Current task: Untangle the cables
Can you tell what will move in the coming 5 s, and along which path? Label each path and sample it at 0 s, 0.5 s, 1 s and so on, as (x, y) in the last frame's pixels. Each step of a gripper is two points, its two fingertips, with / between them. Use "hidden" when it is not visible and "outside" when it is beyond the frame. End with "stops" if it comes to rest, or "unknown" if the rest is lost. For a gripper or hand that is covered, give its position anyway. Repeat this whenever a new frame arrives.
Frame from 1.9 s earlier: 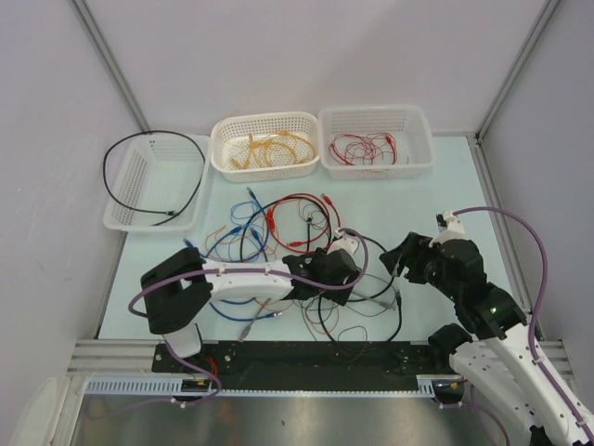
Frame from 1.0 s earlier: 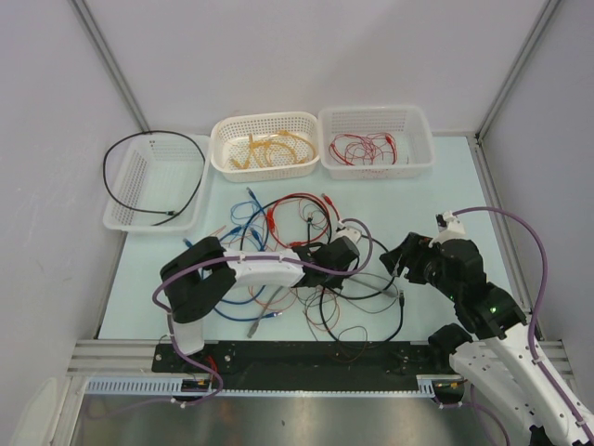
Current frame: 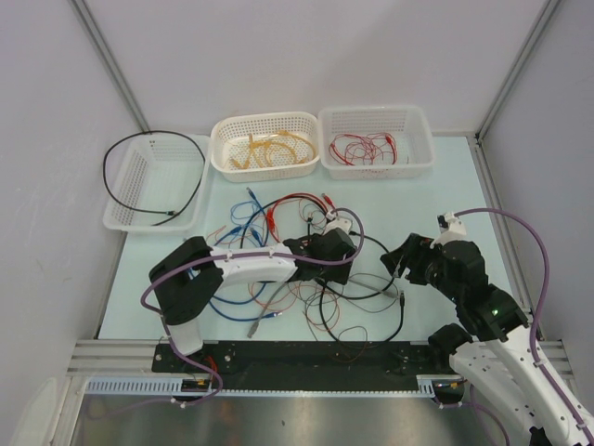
thin black wire: (318, 245) (317, 244) (310, 220) (300, 188) (298, 162) (302, 142) (312, 153) (303, 140) (314, 172) (357, 202) (337, 191)
red ethernet cable: (303, 216) (303, 216) (303, 213) (304, 208) (305, 206) (306, 206) (306, 207) (306, 207) (306, 208) (317, 238) (317, 239)
red ethernet cable: (299, 219) (299, 219) (299, 220) (300, 220) (300, 221) (300, 222) (300, 225) (300, 225) (302, 225) (313, 244) (314, 244)
thick black looped cable: (286, 236) (286, 236) (286, 236) (286, 236) (285, 237) (284, 238) (284, 242) (284, 242) (284, 240) (287, 252) (287, 253)
robot's left gripper: (323, 266)/(345, 274) (329, 273)/(330, 273) (334, 223)/(334, 223) (292, 128)/(292, 128) (238, 70)/(238, 70) (255, 59)/(255, 59) (280, 88)/(280, 88) (268, 96)/(268, 96) (254, 146)/(254, 146) (280, 186)/(290, 187) (262, 197)/(294, 197)
robot's right gripper: (383, 256)/(404, 260) (383, 257)/(404, 261) (383, 257)/(404, 261) (381, 251)/(401, 255) (372, 246)/(392, 248) (339, 232)/(363, 228) (310, 206)/(340, 195) (322, 184)/(323, 184) (362, 116)/(362, 116) (364, 126)/(364, 126) (368, 133)/(368, 133)

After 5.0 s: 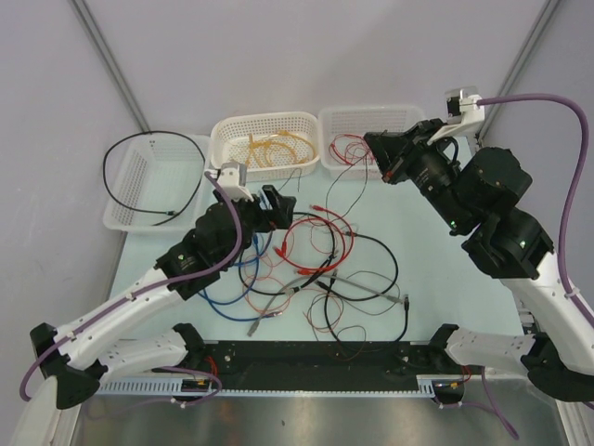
thin black wire: (336, 190) (362, 219) (374, 231) (360, 252) (355, 267) (345, 276) (310, 234) (226, 150) (196, 162) (178, 182) (174, 185)
robot's left gripper: (260, 199)/(293, 198) (279, 205)/(305, 215) (314, 218)/(335, 239) (328, 205)/(347, 237) (350, 210)/(367, 241) (359, 225)/(359, 225) (307, 187)/(307, 187) (196, 110)/(196, 110) (131, 119)/(131, 119) (129, 146)/(129, 146) (113, 159)/(138, 135)
robot's right gripper: (368, 133)/(368, 133) (386, 153)/(386, 153) (376, 166)/(376, 166) (355, 185)/(355, 185) (342, 202)/(342, 202) (339, 207)/(346, 205) (354, 212)/(382, 206) (364, 222)/(391, 217) (351, 236)/(378, 231) (348, 242)/(374, 237) (351, 237)/(377, 233)

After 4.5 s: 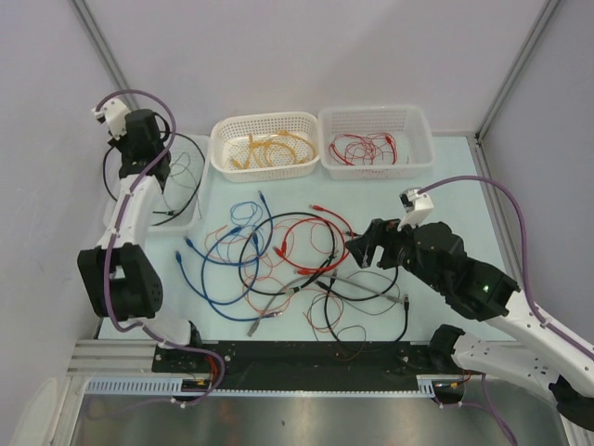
thin black wire: (178, 182) (174, 185) (170, 187) stops
robot's left gripper: (129, 147)/(129, 147) (113, 159)/(138, 135) (223, 186)/(253, 175) (274, 233)/(305, 232) (317, 262)/(343, 272) (326, 271)/(330, 273) (331, 254)/(334, 255) (333, 259)/(338, 262) (323, 278)/(333, 285) (327, 275)/(327, 275) (336, 259)/(336, 259)
robot's right gripper: (348, 242)/(374, 237) (351, 237)/(377, 233) (345, 241)/(372, 238) (359, 239)/(384, 244) (357, 245)/(381, 251) (361, 248)/(383, 254) (359, 242)/(378, 248) (346, 239)/(364, 244) (351, 243)/(368, 248) (352, 243)/(370, 248) (338, 239)/(353, 242)

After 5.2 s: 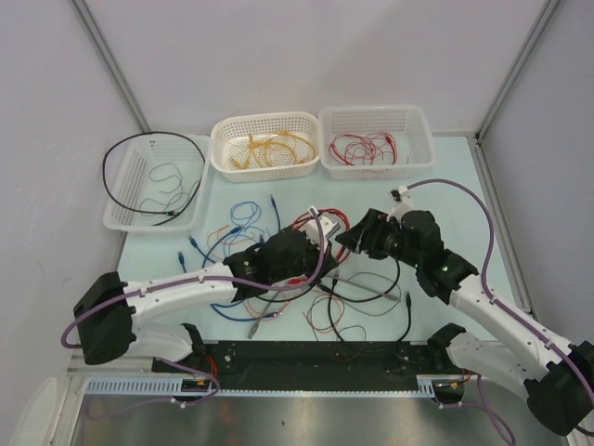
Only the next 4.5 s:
red ethernet cable: (320, 239) (322, 240) (323, 242) (326, 242) (329, 243) (333, 242) (348, 212) (374, 150) (386, 128) (376, 145)
thick black looped cable: (297, 258) (300, 260) (303, 261) (305, 264) (306, 266) (308, 269) (311, 275) stops
robot's left gripper: (338, 263)/(338, 263) (343, 272)/(343, 272) (344, 273)/(344, 273) (348, 281)/(348, 281) (349, 286)/(349, 286) (349, 285)/(349, 285) (314, 261)/(342, 280) (273, 257)/(305, 265) stops
robot's right gripper: (337, 237)/(352, 241) (332, 235)/(346, 239) (347, 229)/(366, 233) (344, 231)/(360, 234) (348, 232)/(357, 234) (349, 244)/(351, 244) (373, 199)/(373, 199) (397, 144)/(397, 144) (408, 132)/(408, 132) (398, 102)/(408, 124)

